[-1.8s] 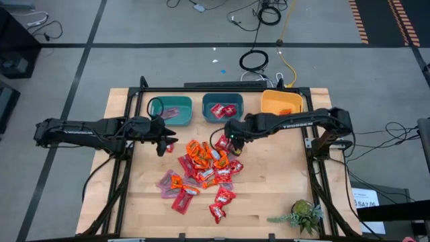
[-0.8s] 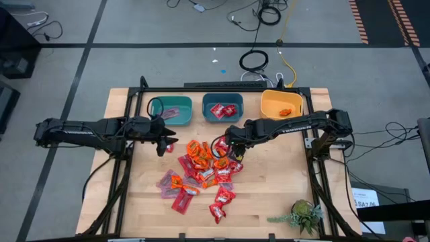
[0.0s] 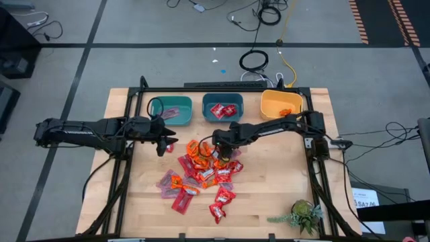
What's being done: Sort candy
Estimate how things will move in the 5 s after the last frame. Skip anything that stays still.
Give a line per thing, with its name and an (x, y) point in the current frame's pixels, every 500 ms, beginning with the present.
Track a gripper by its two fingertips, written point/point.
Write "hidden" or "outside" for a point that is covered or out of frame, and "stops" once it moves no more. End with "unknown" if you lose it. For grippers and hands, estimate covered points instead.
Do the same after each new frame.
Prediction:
red wrapped candy: hidden hidden (223, 112) (225, 104) (233, 114) (233, 114) hidden (233, 114) stops
orange wrapped candy: hidden (221, 153) (221, 153) (221, 153) (221, 153) (221, 153) (221, 153) hidden hidden hidden (224, 136)
robot's right gripper: (223, 146)/(226, 140) (227, 144)/(227, 143) (227, 112)/(227, 112) (227, 106)/(230, 104) (230, 108)/(237, 101) (227, 115)/(234, 108) (222, 138)/(226, 128) (219, 152)/(222, 144) (221, 155)/(225, 147) (223, 149)/(223, 148) (235, 138)/(235, 137)

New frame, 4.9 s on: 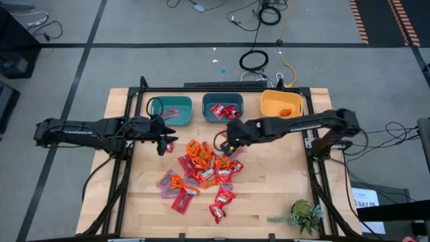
orange wrapped candy: (224, 136) hidden (273, 101) (278, 105) (282, 109) (285, 112) hidden (285, 112) stops
robot's right gripper: (229, 138)/(230, 138) (257, 124)/(257, 124) (276, 108)/(277, 108) (281, 103)/(283, 103) (279, 103)/(285, 101) (270, 102)/(276, 101) (242, 122)/(247, 120) (223, 144)/(228, 140) (214, 156)/(219, 152) (216, 158)/(219, 155) (218, 147)/(218, 147)

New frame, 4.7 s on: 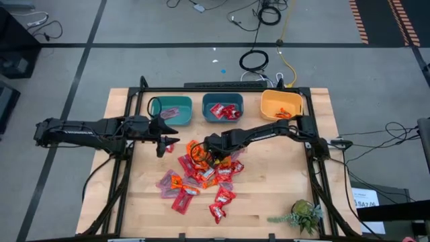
orange and silver wrapped candy: hidden hidden (262, 101) hidden (268, 110) (268, 110) (268, 110) (268, 110) (268, 110) (268, 110) hidden
robot's left gripper: (179, 132)/(180, 140) (179, 132)/(180, 140) (179, 132)/(180, 140) (179, 132)/(180, 140) (179, 132)/(180, 140) (179, 132)/(180, 140) (179, 133)/(180, 139) (179, 132)/(180, 138) (179, 127)/(181, 133) (178, 125)/(181, 132) (186, 148)/(186, 155)
robot's right gripper: (217, 153)/(218, 153) (224, 137)/(224, 136) (256, 112)/(256, 112) (278, 104)/(278, 104) (277, 102)/(284, 101) (276, 103)/(284, 102) (277, 104)/(284, 102) (277, 104)/(285, 103) (276, 105)/(283, 104) (275, 106)/(283, 105) (272, 109)/(279, 107)

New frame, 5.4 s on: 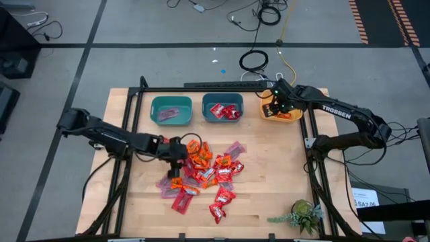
long red candy packet: (187, 165) (190, 167) (190, 169) (189, 169) (189, 169) (189, 169) (189, 169) (187, 166) (181, 152) (177, 117) (173, 106)
robot's left gripper: (187, 158)/(187, 166) (192, 161)/(192, 168) (189, 165)/(189, 165) (185, 161)/(185, 161) (192, 162)/(192, 165) (191, 162)/(189, 169) (189, 164)/(186, 170) (187, 164)/(187, 165) (183, 149)/(183, 149) (175, 116)/(175, 116) (165, 103)/(168, 106)
robot's right gripper: (270, 110)/(278, 108) (271, 111)/(278, 109) (271, 111)/(278, 109) (270, 111)/(277, 108) (268, 113)/(275, 110) (267, 114)/(274, 112) (267, 114)/(274, 112) (267, 114)/(274, 112) (264, 115)/(271, 113) (257, 119)/(264, 116) (256, 122)/(263, 119)

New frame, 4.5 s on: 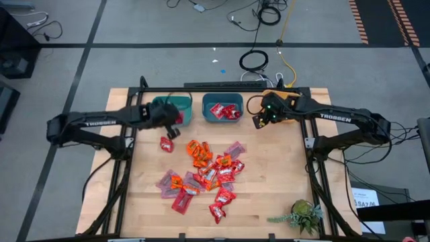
long red candy packet: (177, 117) (173, 106) (176, 114) stops
robot's left gripper: (175, 116)/(175, 116) (165, 103)/(168, 106) (165, 108)/(168, 112) (165, 130)/(169, 133) (162, 152)/(165, 155) (165, 161)/(168, 164) (163, 158)/(167, 163) (163, 158)/(168, 163) (158, 162)/(164, 168) (160, 171)/(165, 177) (165, 177)/(170, 183)
robot's right gripper: (257, 119)/(264, 116) (256, 122)/(263, 119) (255, 122)/(262, 119) (255, 122)/(262, 119) (255, 122)/(261, 119) (253, 123)/(260, 120) (252, 122)/(259, 120) (252, 123)/(259, 121) (250, 132)/(257, 130) (250, 143)/(257, 141) (253, 159)/(258, 155)

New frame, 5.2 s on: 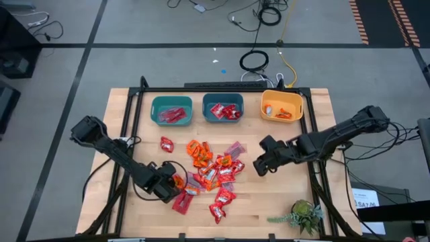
translucent pink candy packet: hidden hidden hidden (163, 140) (166, 119) (169, 98) (173, 116) stops
robot's left gripper: (164, 177)/(170, 183) (161, 181)/(161, 181) (158, 166)/(158, 167) (160, 131)/(161, 131) (169, 103)/(170, 104) (167, 97)/(169, 99) (167, 95)/(169, 98) (167, 95)/(169, 98) (166, 96)/(169, 99) (166, 95)/(170, 100) (168, 108)/(172, 114)

